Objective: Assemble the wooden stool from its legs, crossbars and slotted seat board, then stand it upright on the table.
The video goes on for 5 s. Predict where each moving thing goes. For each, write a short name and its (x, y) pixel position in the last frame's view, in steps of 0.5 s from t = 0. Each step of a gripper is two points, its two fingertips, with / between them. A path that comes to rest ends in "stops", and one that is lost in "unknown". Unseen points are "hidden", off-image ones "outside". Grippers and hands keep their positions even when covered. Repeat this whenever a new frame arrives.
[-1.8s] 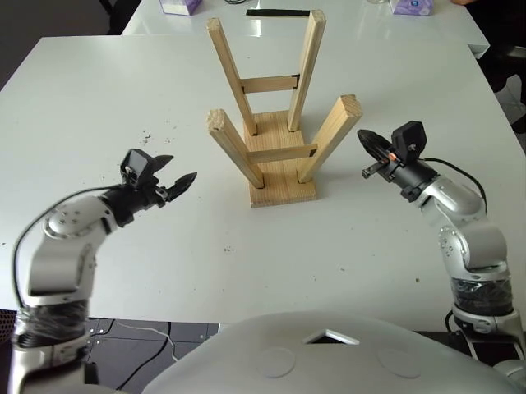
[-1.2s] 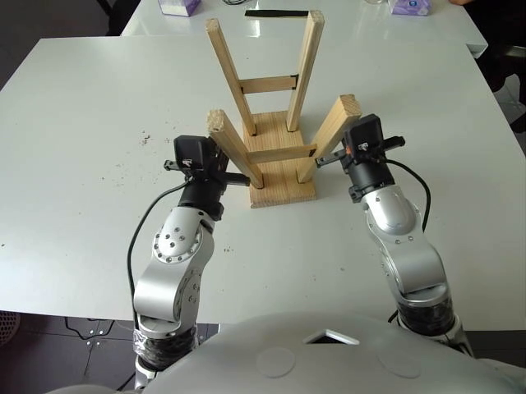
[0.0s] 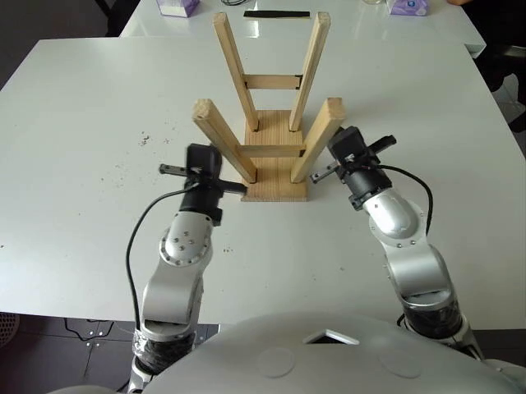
wooden stool: (272, 125) (270, 126) (270, 126) (268, 124) (266, 123) (277, 132) (295, 145) (296, 148) (297, 151) (297, 154) (291, 159)
left gripper: (206, 146)/(212, 147) (141, 0)/(176, 0) (177, 0)/(205, 0) (166, 43)/(185, 44) (155, 86)/(165, 88) (185, 133)/(190, 135) (232, 176)/(234, 178) (234, 188)/(237, 190) (237, 200)/(239, 202) (238, 209)/(240, 212) (229, 209)/(231, 212)
right gripper: (337, 126)/(333, 128) (348, 9)/(343, 12) (309, 0)/(304, 0) (307, 42)/(303, 43) (305, 83)/(303, 86) (289, 129)/(288, 133) (274, 168)/(274, 172) (302, 172)/(302, 176) (331, 177)/(331, 180) (353, 183)/(352, 186) (348, 195)/(347, 198)

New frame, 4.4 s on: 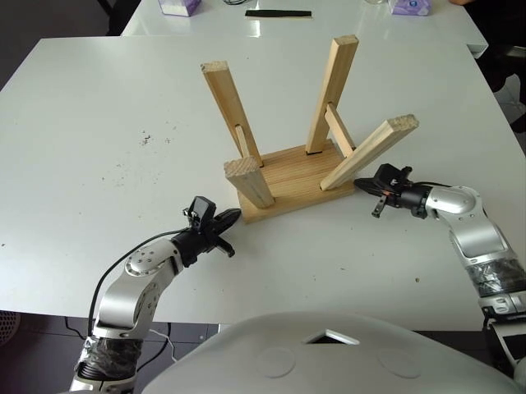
wooden stool: (298, 154) (292, 158) (286, 163) (284, 176) (285, 165) (285, 161) (283, 166) (283, 166) (283, 166) (283, 166) (285, 159)
left gripper: (239, 209)/(242, 212) (231, 209)/(233, 212) (223, 209)/(225, 212) (219, 220)/(219, 223) (209, 216)/(210, 220) (202, 211)/(204, 215) (197, 211)/(201, 215) (197, 209)/(206, 222) (210, 199)/(222, 222) (226, 199)/(236, 222) (231, 198)/(239, 219)
right gripper: (354, 181)/(353, 183) (349, 193)/(348, 196) (343, 205)/(343, 208) (344, 222)/(344, 225) (356, 216)/(356, 220) (362, 208)/(362, 212) (361, 203)/(360, 207) (361, 201)/(359, 216) (351, 197)/(349, 222) (337, 198)/(335, 221) (342, 193)/(338, 215)

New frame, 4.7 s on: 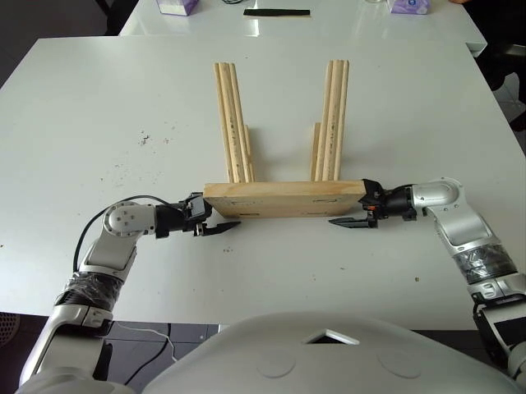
wooden stool: (283, 166) (287, 154) (292, 142) (280, 100) (264, 52) (250, 70) (260, 73) (279, 72) (283, 71) (287, 73) (289, 74)
left gripper: (233, 199)/(241, 222) (229, 198)/(238, 218) (226, 196)/(235, 214) (199, 134)/(199, 132) (166, 58)/(154, 30) (165, 82)/(153, 62) (180, 83)/(173, 63) (195, 79)/(191, 58) (165, 75)/(159, 54) (154, 74)/(147, 53) (141, 44)/(143, 32)
right gripper: (332, 198)/(329, 221) (349, 190)/(344, 211) (366, 183)/(359, 201) (358, 124)/(360, 121) (344, 52)/(357, 23) (313, 57)/(324, 28) (319, 65)/(329, 39) (343, 77)/(353, 53) (355, 74)/(364, 49) (390, 51)/(397, 25) (418, 23)/(416, 7)

